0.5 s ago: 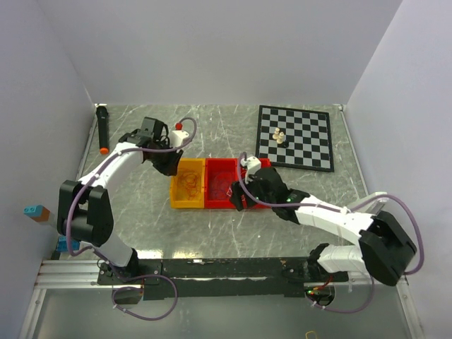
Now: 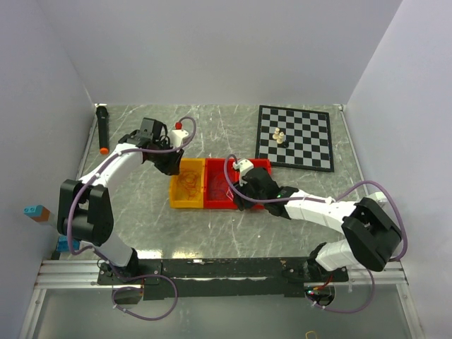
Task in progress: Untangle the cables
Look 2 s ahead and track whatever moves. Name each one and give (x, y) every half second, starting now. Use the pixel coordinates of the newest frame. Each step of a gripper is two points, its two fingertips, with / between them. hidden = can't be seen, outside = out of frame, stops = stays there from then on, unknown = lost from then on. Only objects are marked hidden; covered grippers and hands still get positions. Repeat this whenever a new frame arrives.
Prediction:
white cable: (244, 189) (242, 191) (245, 187) (251, 185) (253, 189)
robot's left gripper: (176, 171)/(179, 174) (177, 169)/(180, 171) (177, 169)/(179, 171) (176, 168)/(179, 170) (174, 136)/(189, 148)
robot's right gripper: (233, 201)/(241, 196) (239, 200)/(239, 200) (248, 187)/(248, 187) (259, 184)/(259, 184) (244, 178)/(265, 175)

